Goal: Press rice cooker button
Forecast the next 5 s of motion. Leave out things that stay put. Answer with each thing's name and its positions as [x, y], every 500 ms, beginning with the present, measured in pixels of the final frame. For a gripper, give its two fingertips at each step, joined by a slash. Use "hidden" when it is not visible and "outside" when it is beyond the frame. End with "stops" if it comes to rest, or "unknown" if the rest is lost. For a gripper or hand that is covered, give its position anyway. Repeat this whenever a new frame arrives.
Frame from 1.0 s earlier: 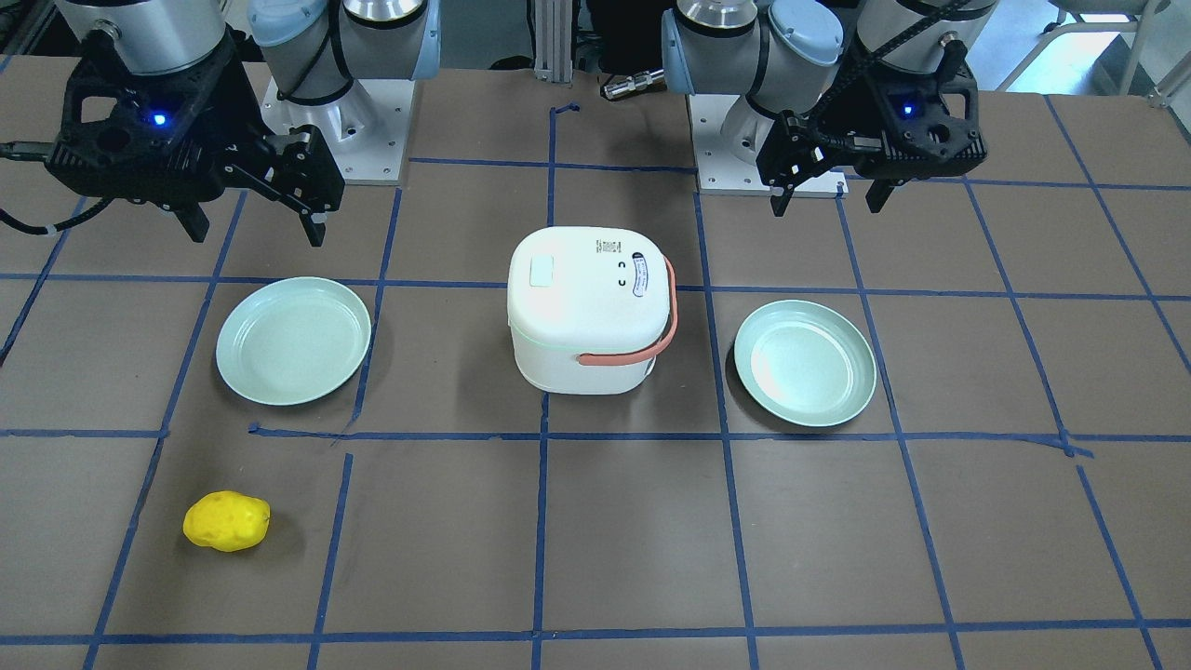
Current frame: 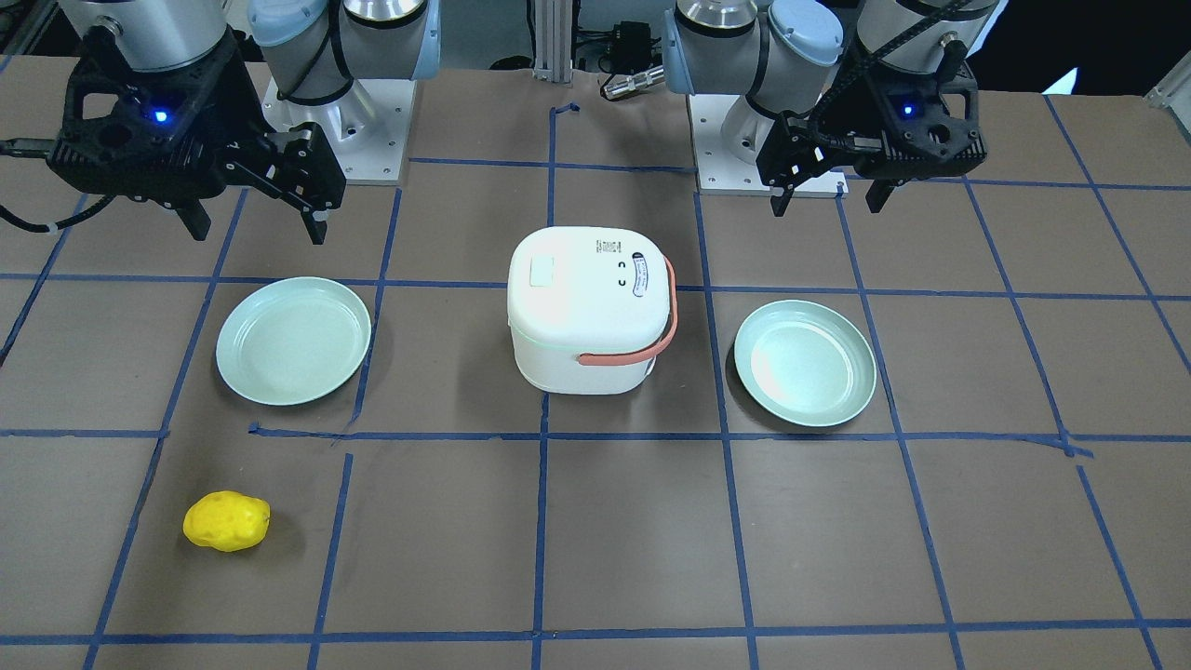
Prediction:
white rice cooker lid: [588, 287] [588, 287] [588, 287] [588, 287] [588, 287] [588, 287] [588, 287] [589, 285] [591, 279] [594, 273] [602, 265]
robot's right gripper: [315, 238]/[208, 232] [315, 239]/[208, 234] [313, 243]/[232, 240] [335, 239]/[335, 239] [455, 243]/[455, 243] [528, 259]/[528, 259] [533, 262]/[533, 262] [535, 266]/[534, 266] [535, 269]/[534, 269] [533, 271]/[532, 271] [490, 264]/[464, 264]

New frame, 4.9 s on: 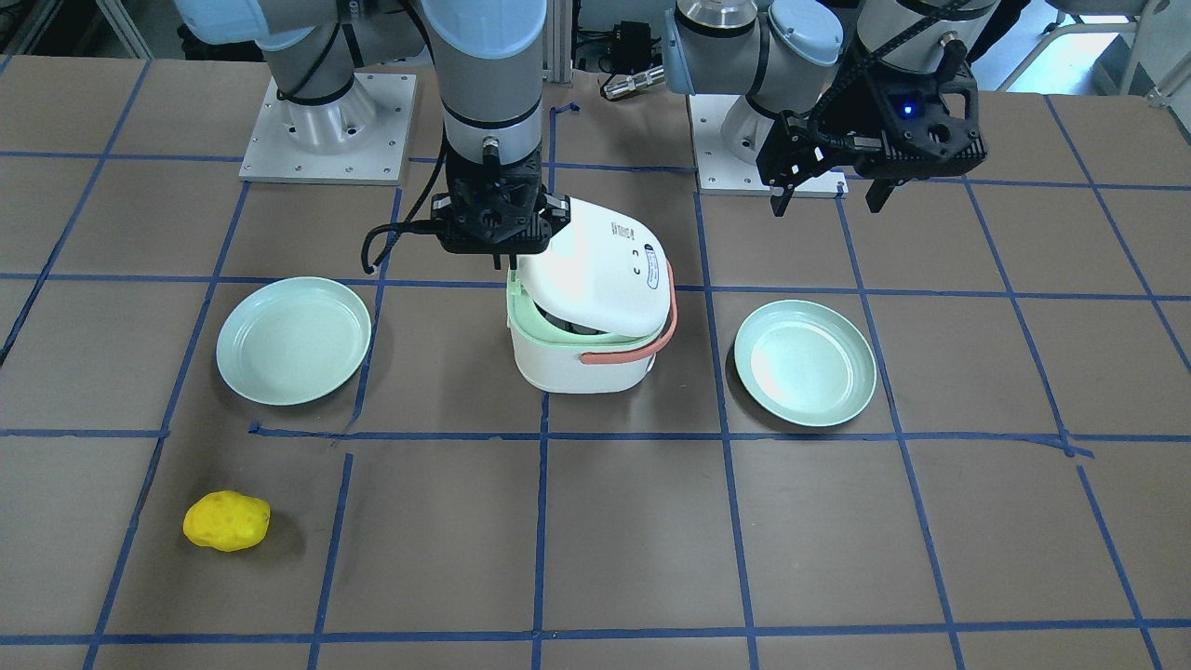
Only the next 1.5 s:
white rice cooker lid: [595, 268] [622, 256] [649, 244] [670, 234]
robot's right gripper: [503, 265]/[494, 265] [424, 259]/[341, 259] [351, 257]/[247, 253] [339, 258]/[235, 252]

